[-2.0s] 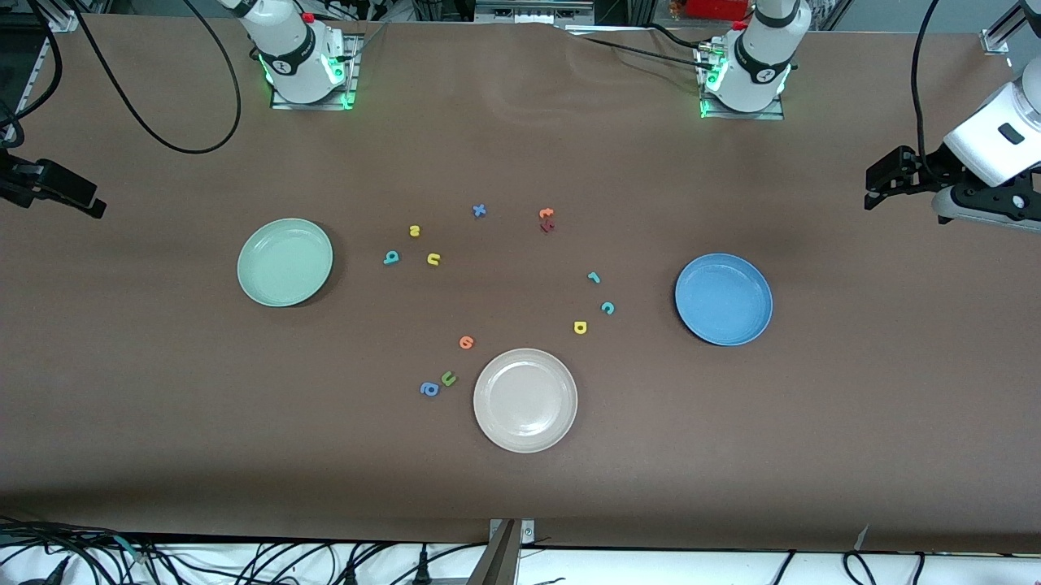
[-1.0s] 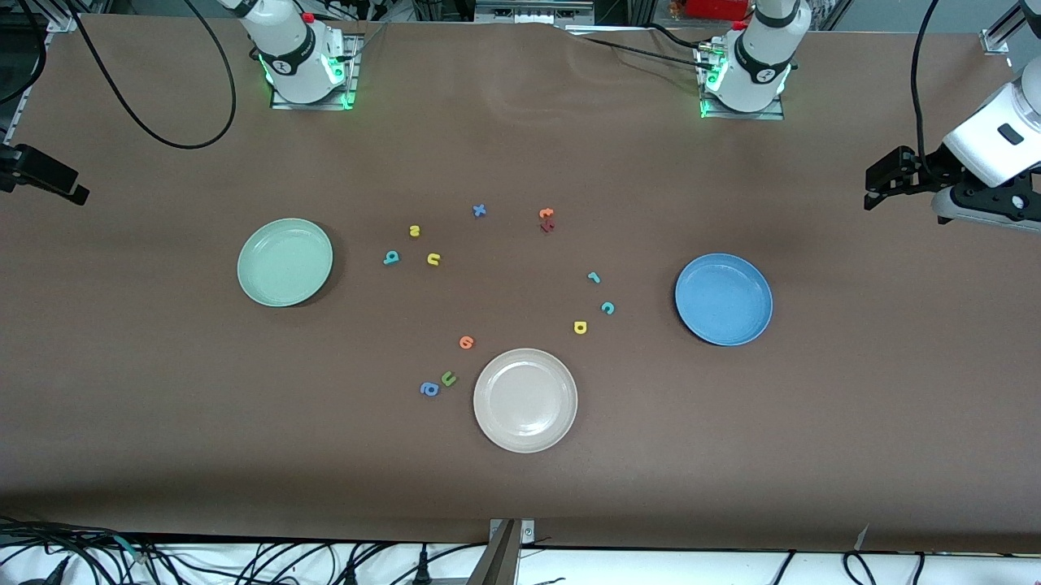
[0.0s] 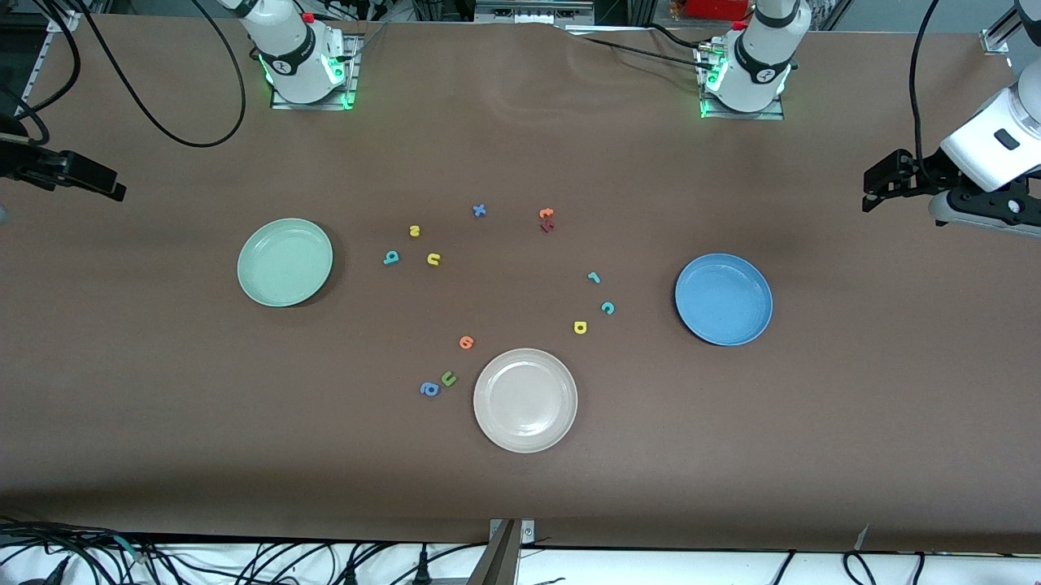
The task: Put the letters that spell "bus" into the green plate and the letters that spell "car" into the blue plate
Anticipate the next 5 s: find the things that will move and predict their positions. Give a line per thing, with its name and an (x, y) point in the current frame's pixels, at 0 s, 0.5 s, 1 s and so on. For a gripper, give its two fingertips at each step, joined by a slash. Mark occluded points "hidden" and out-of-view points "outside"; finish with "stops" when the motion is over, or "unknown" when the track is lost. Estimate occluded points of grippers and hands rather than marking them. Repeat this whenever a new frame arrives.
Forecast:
robot's right gripper: (59, 185)/(122, 195) (76, 192)/(137, 200) (87, 195)/(148, 203) (87, 195)/(148, 203) (88, 195)/(149, 203) (88, 197)/(149, 205) stops

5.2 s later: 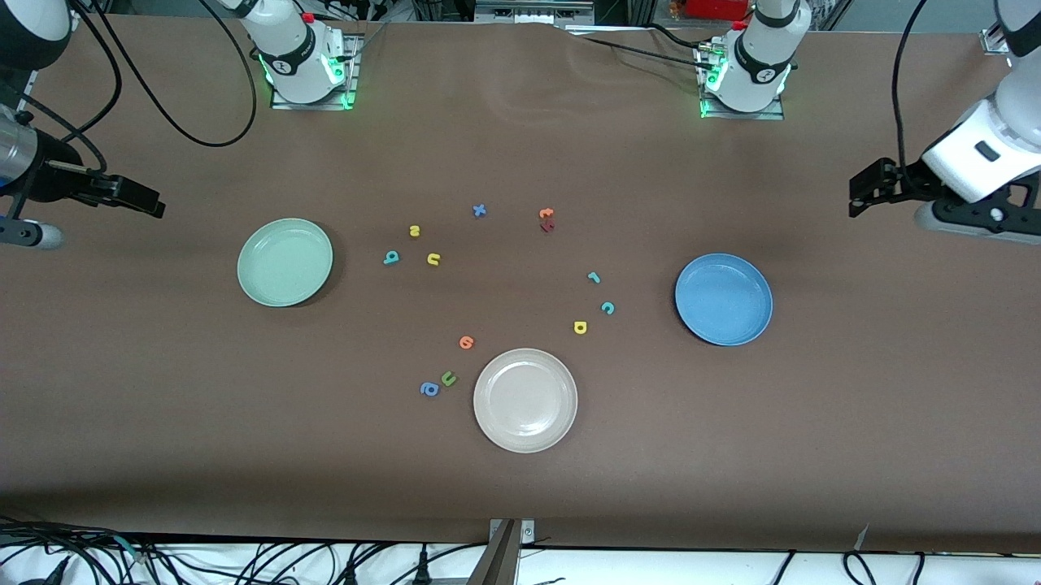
robot's left gripper: (851, 211)/(917, 221) (785, 242)/(846, 253) (707, 268)/(760, 283) (631, 299)/(677, 311) (581, 312)/(617, 321) (572, 327)/(608, 337) (572, 327)/(608, 337) (568, 323)/(603, 334) (562, 316)/(594, 327) (570, 322)/(594, 330) (575, 326)/(587, 330)
robot's right gripper: (102, 201)/(161, 211) (129, 204)/(186, 214) (196, 211)/(249, 227) (291, 231)/(335, 252) (346, 255)/(382, 274) (375, 255)/(408, 274) (379, 249)/(410, 268) (387, 252)/(404, 262) (387, 253)/(398, 260) (330, 230)/(342, 238) (256, 242)/(270, 247)

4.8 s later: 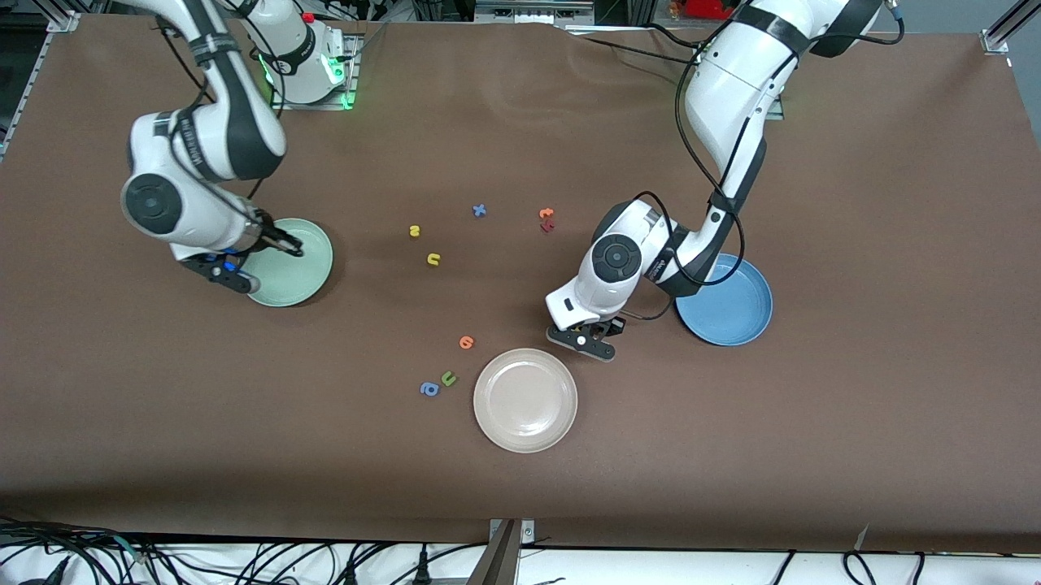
robot's left gripper: (572, 324)/(590, 331) (575, 326)/(587, 331) (587, 331)/(600, 335) (642, 325)/(654, 331) (716, 314)/(728, 322) (723, 291)/(735, 299) (717, 284)/(735, 296) (699, 282)/(738, 306) (623, 289)/(666, 306) (599, 308)/(640, 322) (588, 300)/(624, 314)
robot's right gripper: (279, 237)/(293, 243) (257, 254)/(271, 258) (250, 255)/(274, 261) (265, 232)/(306, 246) (353, 219)/(390, 239) (392, 226)/(424, 247) (398, 224)/(427, 242) (399, 223)/(424, 238) (403, 220)/(424, 233) (410, 223)/(423, 231) (401, 224)/(408, 229)

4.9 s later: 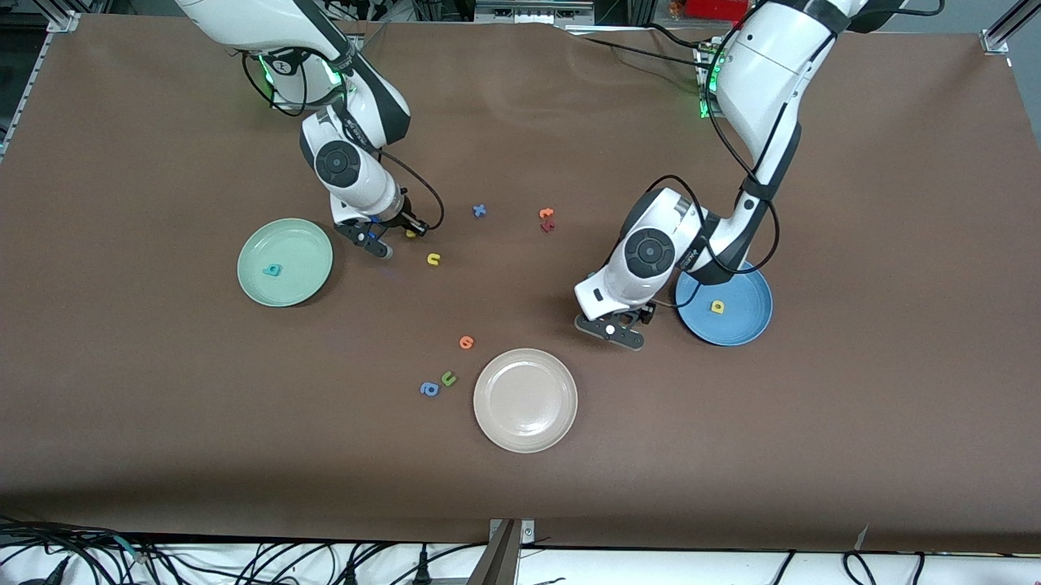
yellow letter s: (412, 231) hidden hidden hidden (296, 257) stops
robot's left gripper: (589, 303)/(627, 317) (594, 303)/(619, 313) (602, 308)/(613, 312) (630, 301)/(642, 306) (693, 306)/(705, 312) (706, 305)/(717, 311) (679, 292)/(718, 311) (595, 273)/(638, 283) (571, 273)/(609, 280) stops
robot's right gripper: (410, 225)/(418, 229) (353, 220)/(362, 225) (286, 239)/(295, 243) (283, 245)/(307, 253) (321, 230)/(358, 250) (392, 245)/(425, 266) (415, 247)/(447, 265) (420, 247)/(448, 262) (425, 251)/(442, 261) (420, 258)/(429, 264) (331, 242)/(342, 248)

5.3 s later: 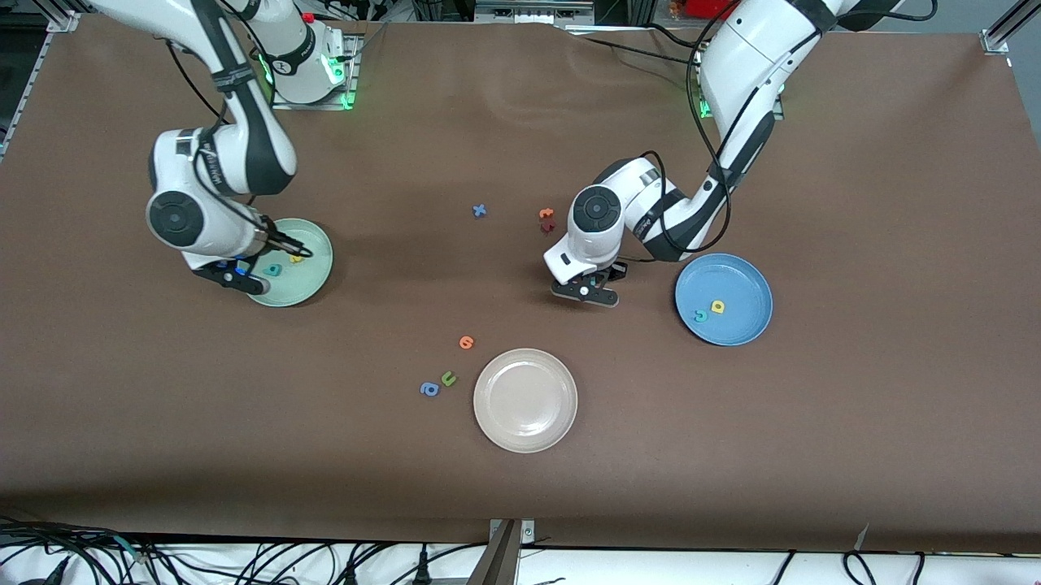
robot's left gripper: (582, 274)/(597, 277) (588, 273)/(599, 275) (588, 273)/(600, 275) (587, 275)/(600, 277) (585, 278)/(596, 281) (589, 279)/(597, 281) (648, 290)/(656, 293) (711, 301)/(726, 310) (708, 270)/(750, 293) (745, 228)/(797, 247) (808, 208)/(873, 221)
robot's right gripper: (278, 239)/(290, 244) (267, 233)/(279, 237) (235, 237)/(275, 248) (170, 224)/(222, 236) (102, 217)/(160, 227) (98, 208)/(157, 216) (96, 199)/(158, 204) (104, 199)/(166, 204) stops

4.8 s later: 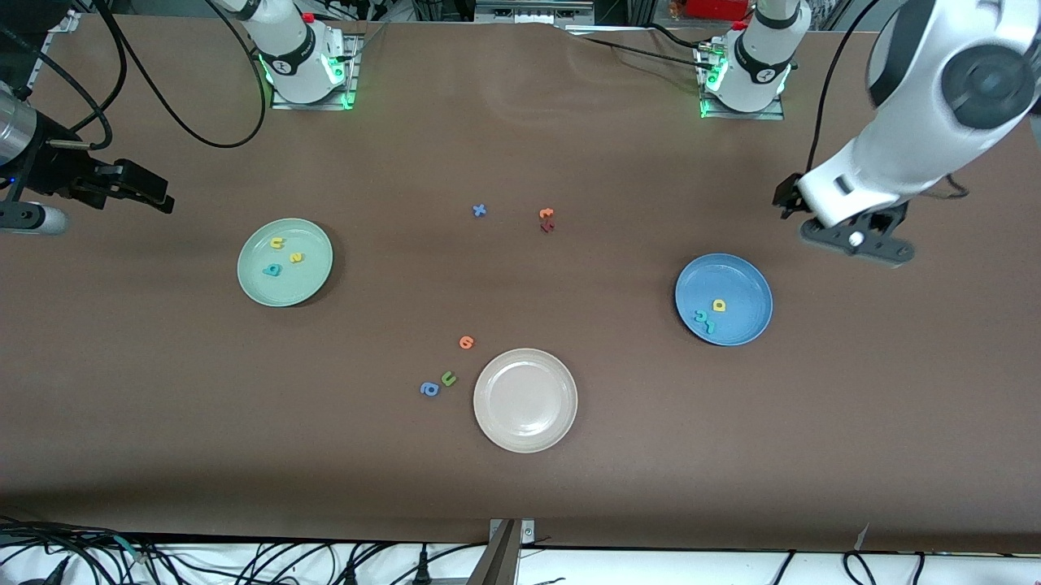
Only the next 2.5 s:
robot's left gripper: (785, 214)/(845, 229) (843, 196)/(909, 206) (828, 188)/(892, 199) stops

